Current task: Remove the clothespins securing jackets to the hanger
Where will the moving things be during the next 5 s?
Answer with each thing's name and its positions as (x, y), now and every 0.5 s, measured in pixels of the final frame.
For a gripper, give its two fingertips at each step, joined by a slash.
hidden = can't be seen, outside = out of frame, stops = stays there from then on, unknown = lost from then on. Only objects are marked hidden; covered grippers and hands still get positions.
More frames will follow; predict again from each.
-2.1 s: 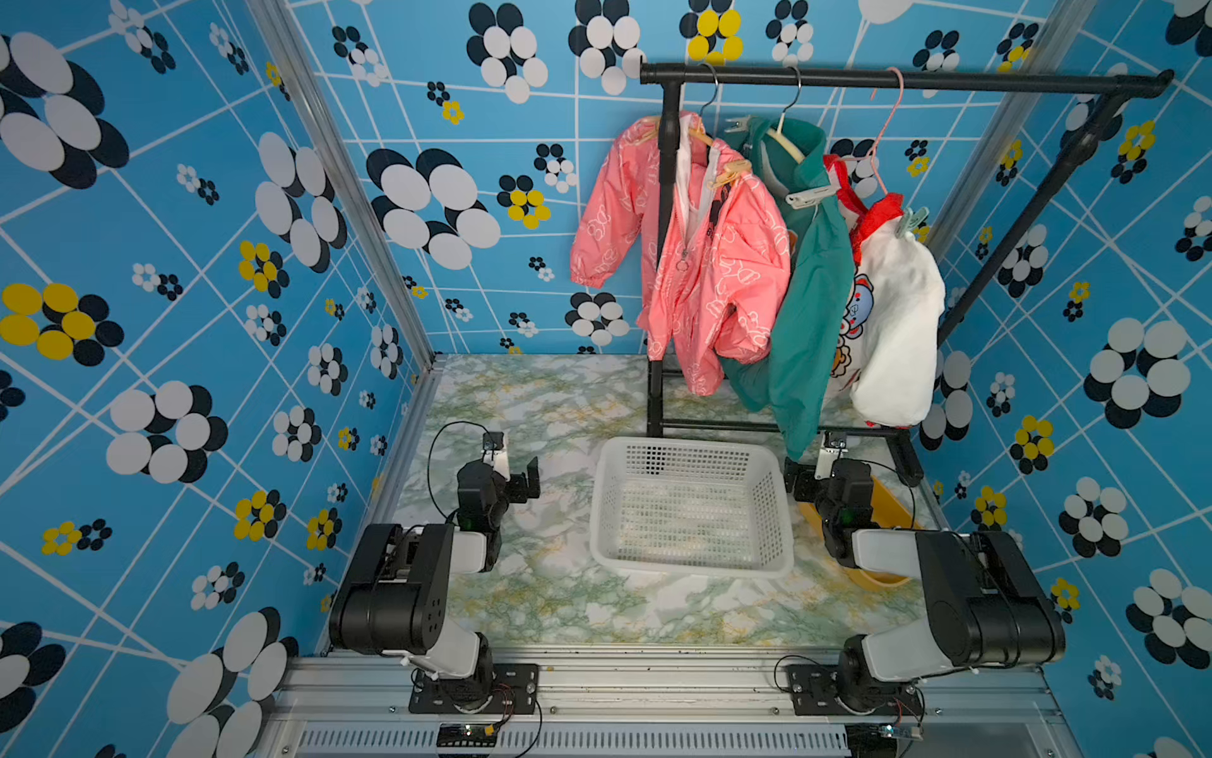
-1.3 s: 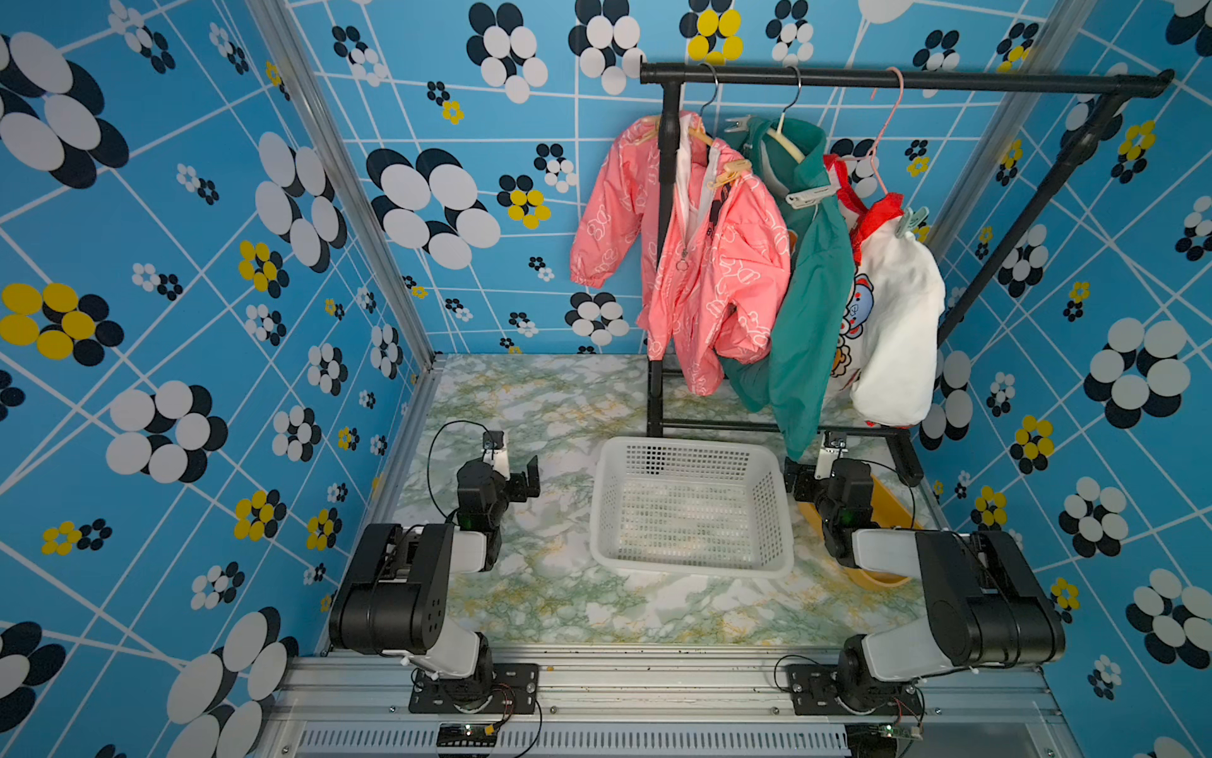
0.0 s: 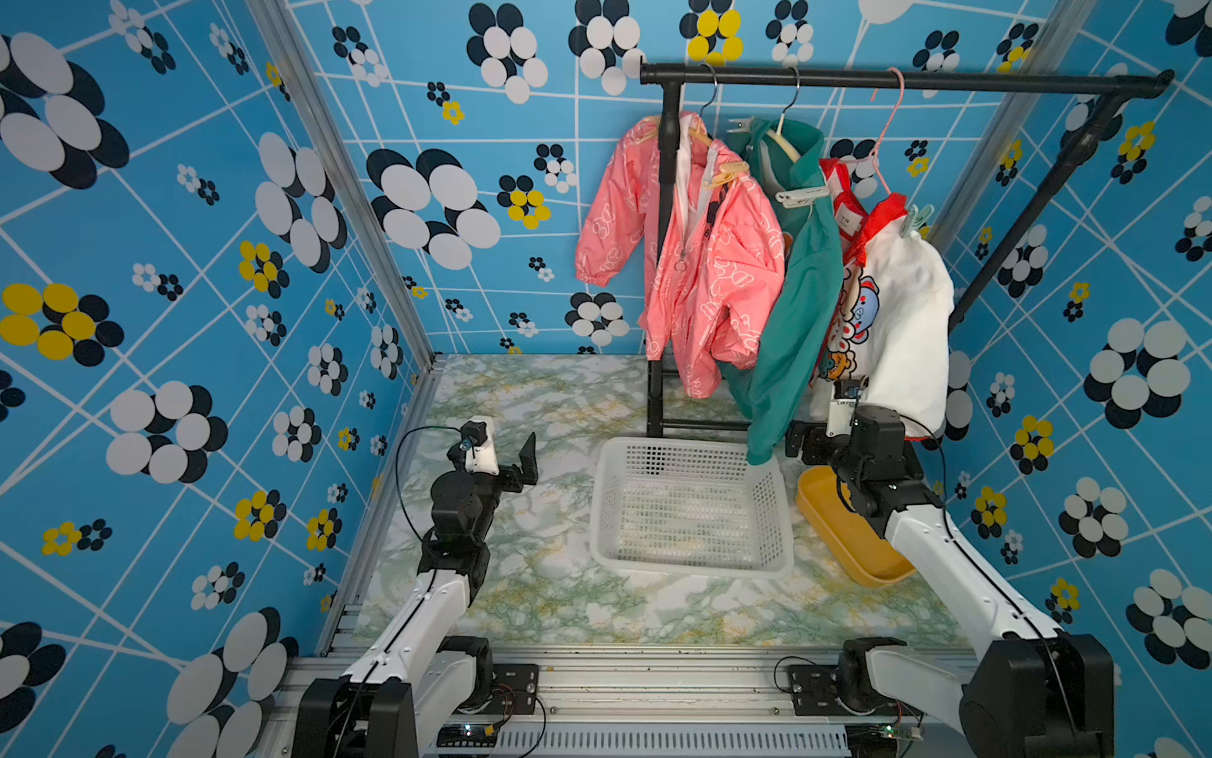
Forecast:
robot's left gripper: (486, 431)/(535, 436) (530, 434)/(570, 438) (563, 436)/(601, 445) (572, 440)/(610, 450) (577, 441)/(615, 452) (591, 443)/(627, 452) (638, 465)/(668, 467) (661, 457)/(679, 459) (657, 457)/(681, 452) (654, 469)/(695, 481) (651, 445)/(690, 462)
robot's right gripper: (784, 423)/(831, 423) (768, 442)/(810, 443) (770, 457)/(812, 464) (782, 471)/(826, 483) (787, 486)/(831, 500) (780, 479)/(820, 494) (734, 477)/(767, 493) (759, 450)/(797, 468) (781, 433)/(827, 448) (789, 413)/(840, 422) (816, 328)/(873, 328)

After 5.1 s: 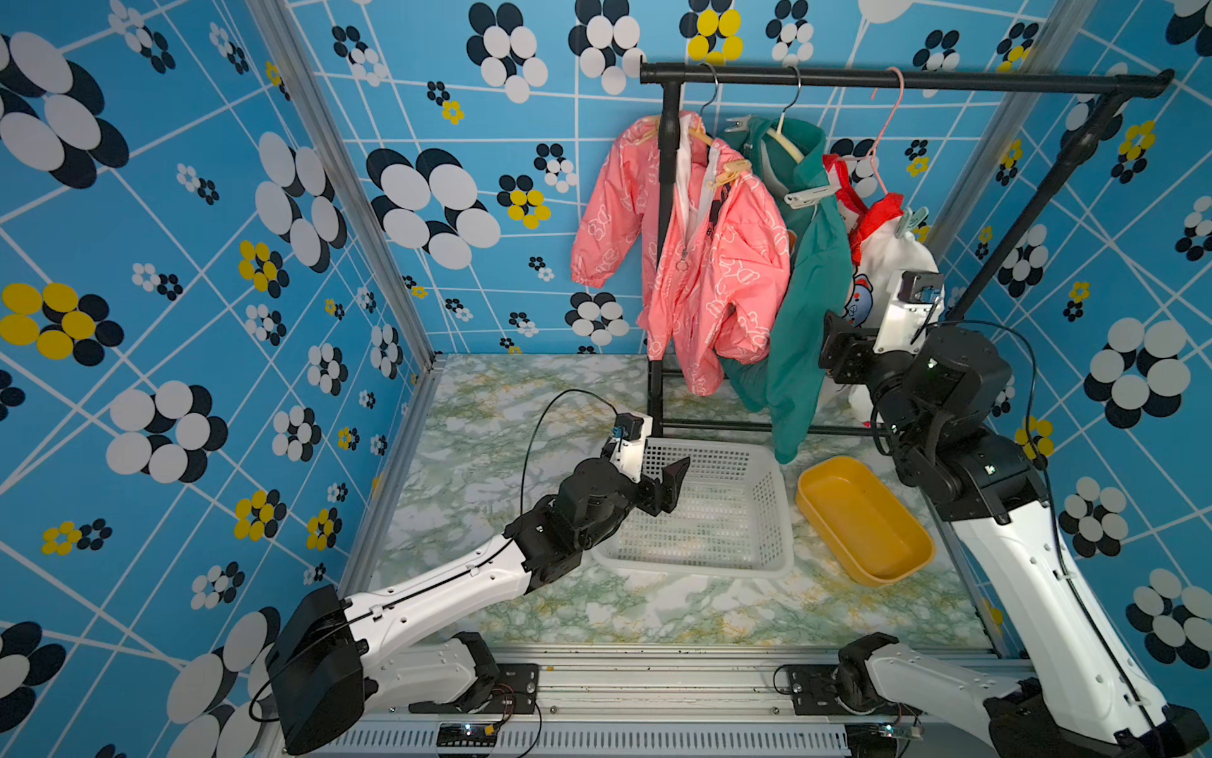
white and rainbow cartoon jacket: (884, 303) (884, 303) (884, 303) (884, 303) (882, 300) (884, 301) (902, 315) (938, 331) (949, 345) (865, 354) (781, 362)
pink hanger: (875, 169) (875, 169) (875, 169) (875, 169) (879, 166) (897, 160) (940, 160) (1003, 166) (1029, 178) (910, 218) (790, 257)
pale green clothespin: (913, 220) (913, 220) (913, 220) (913, 220) (912, 221) (927, 222) (970, 235) (1033, 269) (1063, 298) (961, 311) (858, 323)
teal clothespin: hidden hidden hidden hidden hidden (847, 132) (883, 127) (936, 113) (955, 113) (834, 169) (712, 225)
robot's left gripper: (649, 444)/(689, 461) (642, 438)/(684, 457) (642, 437)/(684, 457) (643, 438)/(684, 457) (642, 438)/(684, 456) (642, 439)/(684, 456) (640, 439)/(683, 456) (632, 438)/(675, 456) (633, 444)/(674, 463) (622, 444)/(663, 466) (581, 448)/(624, 467)
robot's right gripper: (834, 310)/(893, 311) (978, 211)/(1054, 215) (912, 243)/(955, 237) (896, 257)/(921, 253) (902, 254)/(904, 254) (913, 258)/(915, 258) (949, 249)/(952, 248) (968, 300)/(971, 300) (1052, 336)/(1056, 335) (1070, 344)/(1074, 341) (883, 283)/(885, 282)

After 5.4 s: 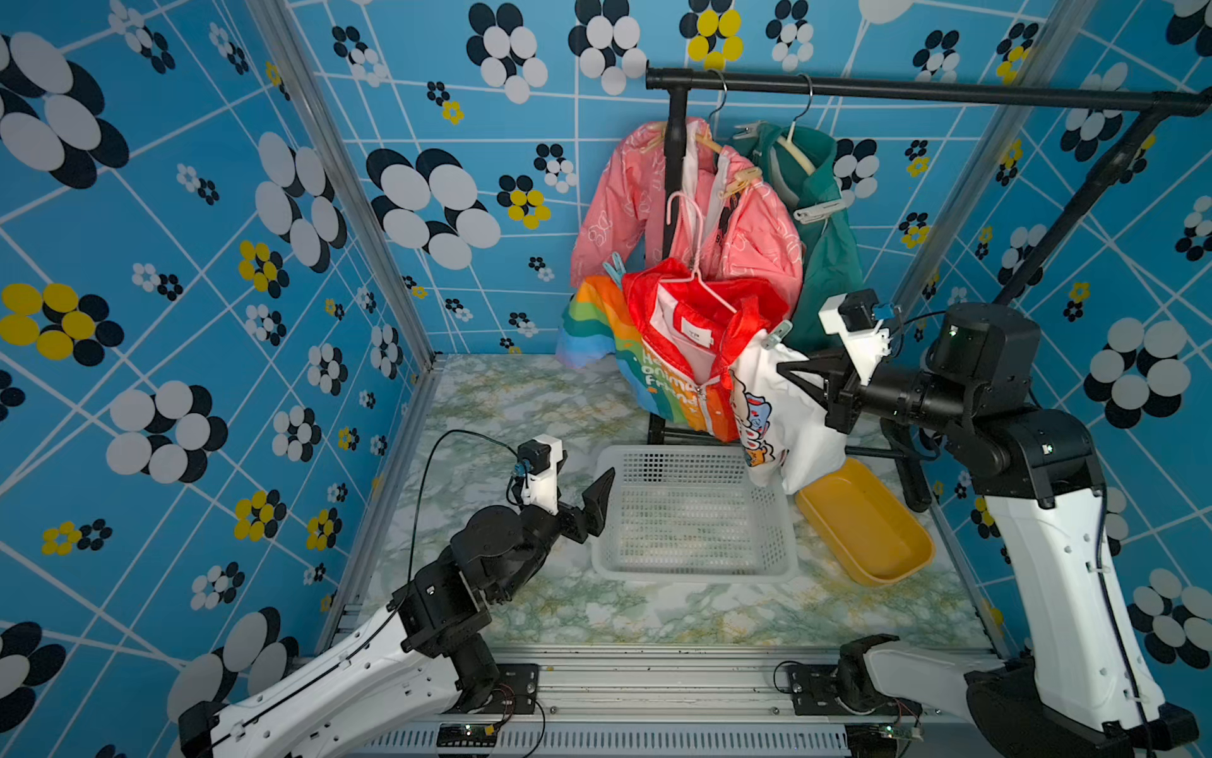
white and rainbow cartoon jacket: (714, 370) (719, 442) (727, 456) (730, 461) (731, 462) (731, 462) (731, 462) (725, 462) (707, 467) (691, 472) (689, 478)
pink hanger: (695, 288) (688, 352) (693, 367) (689, 375) (687, 377) (687, 377) (686, 378) (683, 378) (678, 388) (672, 402) (671, 402)
pale green clothespin: (776, 334) (755, 390) (759, 402) (750, 406) (748, 409) (749, 409) (751, 407) (749, 399) (747, 405) (748, 419) (748, 427)
teal clothespin: (615, 269) (630, 335) hidden hidden hidden hidden hidden hidden hidden hidden hidden
robot's left gripper: (570, 453)/(614, 471) (605, 393)/(642, 405) (668, 359)/(692, 376) (691, 355)/(712, 368) (673, 342)/(696, 354) (690, 346)/(698, 350) (694, 345)/(697, 347) (696, 348)/(699, 350) (697, 364)/(699, 366) (698, 387)/(699, 390) (701, 392)/(702, 395)
robot's right gripper: (779, 370)/(781, 368) (761, 423)/(762, 421) (767, 429)/(769, 427) (755, 437)/(756, 435) (754, 440)/(756, 438) (751, 442)/(752, 441) (743, 447)/(757, 430) (732, 428)/(752, 404) (757, 415)/(784, 390) (745, 435)/(767, 405) (736, 445)/(751, 415)

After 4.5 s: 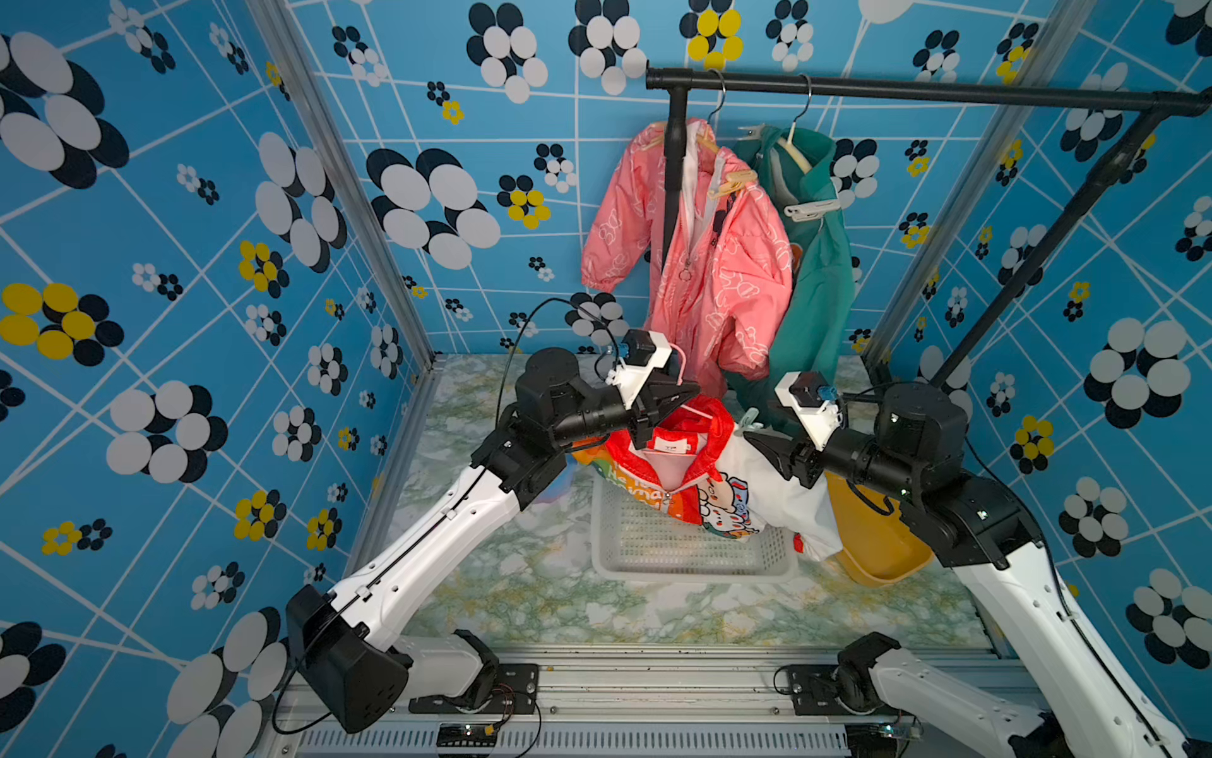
white and rainbow cartoon jacket: (691, 472) (689, 478) (687, 477) (686, 475) (689, 474) (689, 474) (689, 477) (686, 478) (693, 468) (675, 468) (662, 467)
pink hanger: (672, 402) (671, 402) (670, 401) (670, 399) (670, 398) (671, 399) (674, 401) (672, 400) (680, 385) (648, 402) (640, 410)
pale green clothespin: (748, 419) (748, 427) (753, 421) (761, 413) hidden (858, 490) (833, 506) (829, 508) (829, 508) hidden hidden
robot's left gripper: (698, 387)/(699, 390) (701, 392)/(702, 395) (700, 388)/(701, 390) (697, 384)/(699, 386) (695, 380)/(697, 383) (695, 380)/(697, 383) (700, 387)/(702, 389) (698, 386)/(699, 388) (646, 350)/(685, 397) (562, 345)/(600, 343) (553, 367)/(573, 346)
robot's right gripper: (745, 435)/(767, 405) (736, 445)/(751, 415) (740, 436)/(745, 425) (776, 405)/(786, 397) (901, 438)/(914, 440) (864, 428)/(899, 438) (710, 431)/(733, 404) (705, 429)/(709, 423) (714, 422)/(716, 419) (687, 424)/(688, 422) (685, 415)/(687, 413)

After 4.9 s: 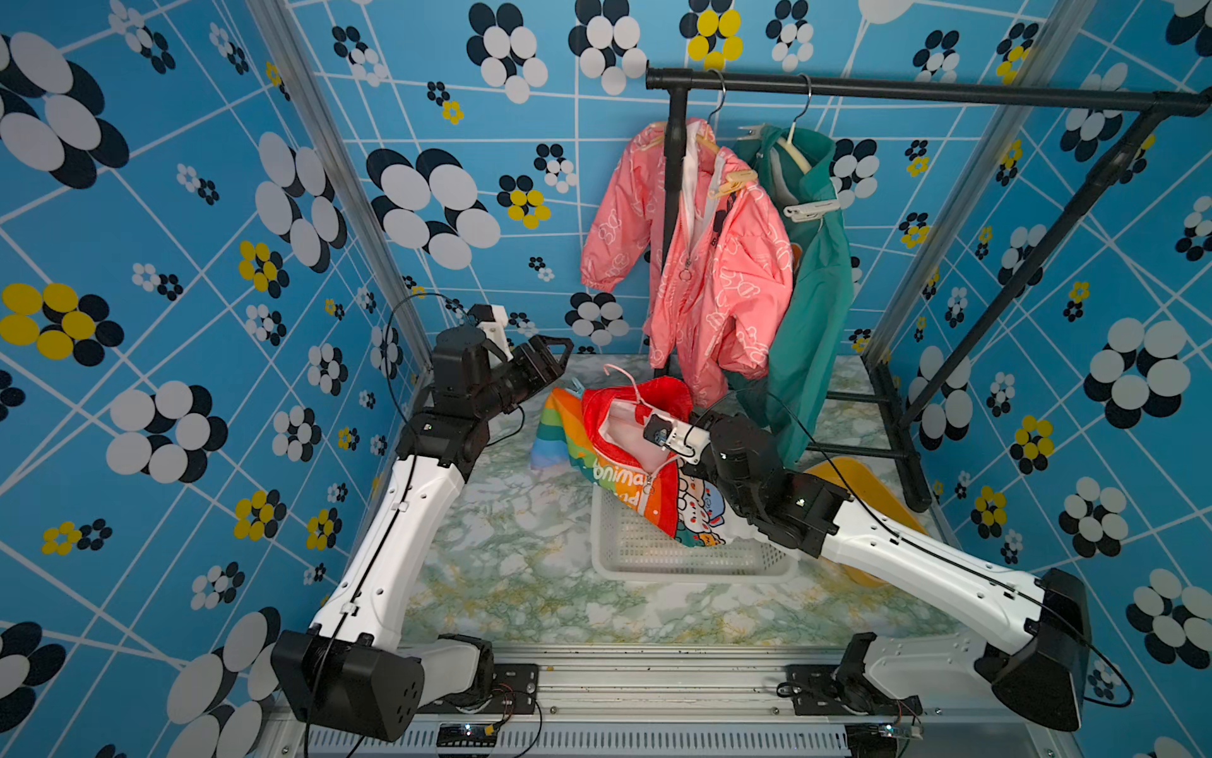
robot's left gripper: (549, 362)/(571, 344) (564, 401)/(581, 375) (577, 402)/(585, 385) (571, 399)/(577, 386) (575, 396)/(577, 388) (565, 396)/(577, 375) (568, 408)/(580, 384) (570, 410)/(580, 387) (576, 409)/(581, 393) stops

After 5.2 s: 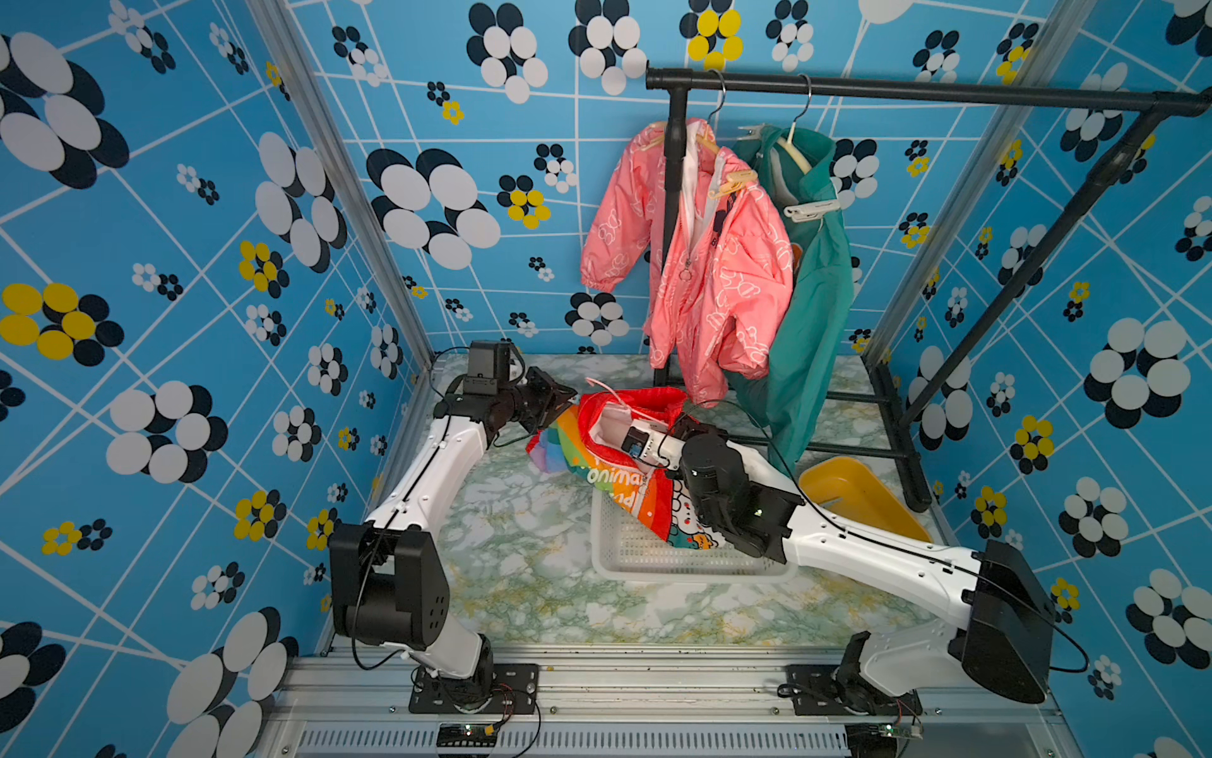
white and rainbow cartoon jacket: (655, 472) (669, 473) (705, 478) (705, 488) (705, 489) (705, 489) (705, 489) (705, 489) (705, 489) (708, 491) (716, 493)
pink hanger: (631, 417) (657, 410) (712, 394) (710, 412) stops
teal clothespin: (566, 400) (574, 391) (598, 373) (658, 390) (689, 395) (696, 402) (695, 402) (740, 397) (856, 385) hidden (835, 489)
robot's left gripper: (571, 400)/(574, 392) (550, 387)/(555, 381) (595, 370)/(600, 365) (662, 384)/(666, 382) (685, 390)/(687, 387) (692, 396)/(695, 393) (692, 396)/(694, 393) (673, 403)/(691, 392) (686, 392)/(709, 399) (710, 387)/(731, 397) (724, 388)/(726, 389)
robot's right gripper: (680, 416)/(681, 413) (697, 412)/(698, 410) (735, 429)/(752, 417) (753, 423)/(789, 396) (711, 429)/(735, 403) (694, 413)/(711, 395) (689, 402)/(695, 396) (706, 397)/(712, 393) (879, 397)/(888, 397) (882, 439)/(889, 441) (849, 448)/(881, 461)

